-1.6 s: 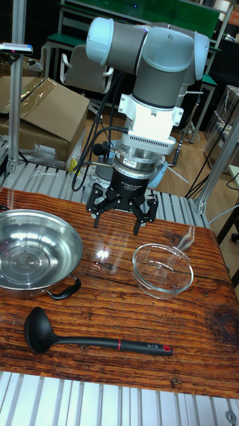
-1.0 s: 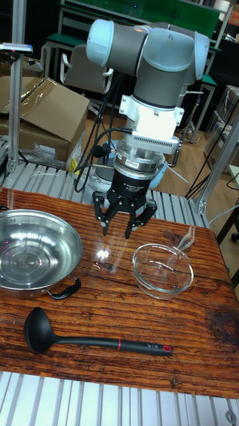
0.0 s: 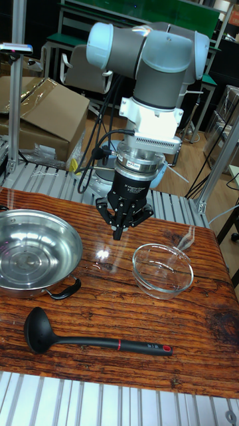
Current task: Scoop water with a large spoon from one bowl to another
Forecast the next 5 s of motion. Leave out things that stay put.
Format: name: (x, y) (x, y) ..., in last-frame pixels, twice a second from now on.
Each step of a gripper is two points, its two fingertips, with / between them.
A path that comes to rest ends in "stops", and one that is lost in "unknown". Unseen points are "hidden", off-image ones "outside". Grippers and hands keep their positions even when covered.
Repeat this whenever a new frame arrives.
black two-finger gripper: (115, 239)/(118, 240) (115, 240)/(118, 241) (116, 243)/(119, 243) (117, 250)/(119, 251) (117, 259)/(120, 259) (117, 261)/(120, 261) (117, 262)/(120, 262) (118, 262)/(121, 262) (116, 261)/(119, 262) (112, 259)/(115, 260) (110, 255)/(113, 256)

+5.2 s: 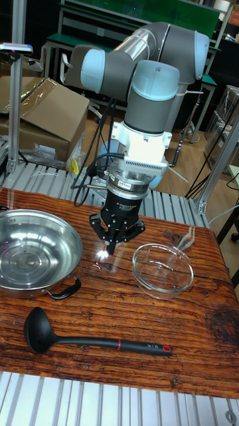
black two-finger gripper: (109, 253)/(112, 254) (110, 257)/(113, 257) (111, 264)/(114, 265) (113, 273)/(116, 273) (116, 289)/(118, 289) (119, 308)/(121, 307) (121, 323)/(123, 321) (124, 334)/(126, 331) (133, 339)/(134, 333) (141, 344)/(143, 334) (144, 346)/(146, 333)

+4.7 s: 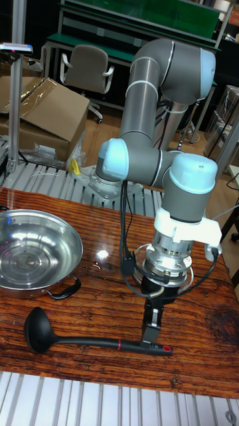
black ladle with red accents: (87, 339) (87, 339) (87, 339) (87, 339) (87, 339) (87, 339) (87, 339) (87, 339) (87, 338) (87, 335) (88, 331)
black two-finger gripper: (145, 346)/(146, 335) (144, 345)/(146, 331) (143, 345)/(145, 328) (145, 346)/(146, 328) (147, 350)/(149, 331) (150, 353)/(151, 335) (149, 355)/(150, 338) (149, 357)/(150, 341) (148, 358)/(149, 343) (148, 357)/(149, 345) (148, 356)/(149, 346)

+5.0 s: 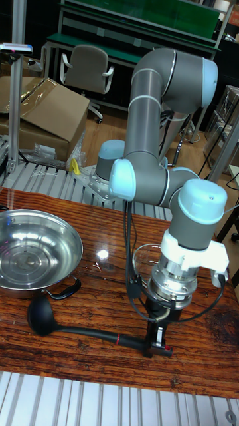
black ladle with red accents: (88, 331) (90, 334) (93, 337) (84, 327) (69, 310) (62, 293) (66, 278) (69, 262) (75, 256) (77, 255) (77, 254)
black two-finger gripper: (148, 356)/(149, 346) (154, 358)/(155, 347) (160, 360)/(161, 348) (151, 352)/(153, 341) (135, 339)/(138, 328) (124, 325)/(128, 314) (119, 311)/(125, 301) (114, 296)/(123, 288) (117, 290)/(126, 282) (118, 288)/(128, 280) (118, 288)/(127, 280)

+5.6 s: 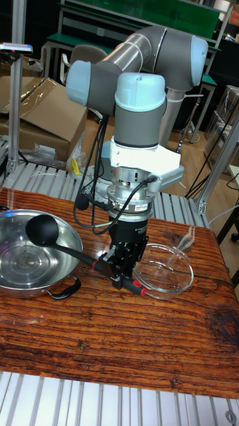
black ladle with red accents: (76, 253) (85, 254) (81, 250) (77, 245) (73, 242) (73, 243) (71, 246) (70, 250) (67, 253) (61, 257) (54, 262)
black two-finger gripper: (117, 288)/(127, 280) (125, 288)/(134, 280) (120, 282)/(130, 275) (115, 275)/(125, 269) (111, 270)/(121, 264) (111, 270)/(121, 263) (111, 271)/(120, 264) (110, 272)/(119, 264) (108, 274)/(116, 266) (101, 279)/(110, 271) (92, 287)/(102, 279)

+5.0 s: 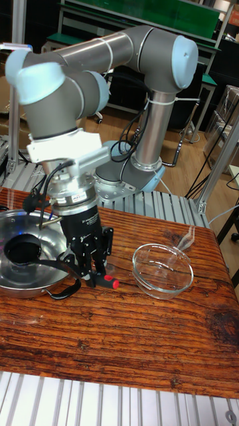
black ladle with red accents: (54, 262) (60, 266) (61, 267) (59, 265) (60, 261) (62, 258) (62, 255) (60, 254) (58, 253) (56, 254) (55, 254)
black two-finger gripper: (92, 287)/(102, 279) (96, 288)/(107, 279) (96, 287)/(107, 278) (93, 285)/(105, 276) (92, 281)/(105, 272) (91, 276)/(104, 268) (90, 273)/(103, 266) (86, 272)/(100, 265) (84, 272)/(98, 265) (81, 273)/(95, 265) (79, 273)/(93, 265)

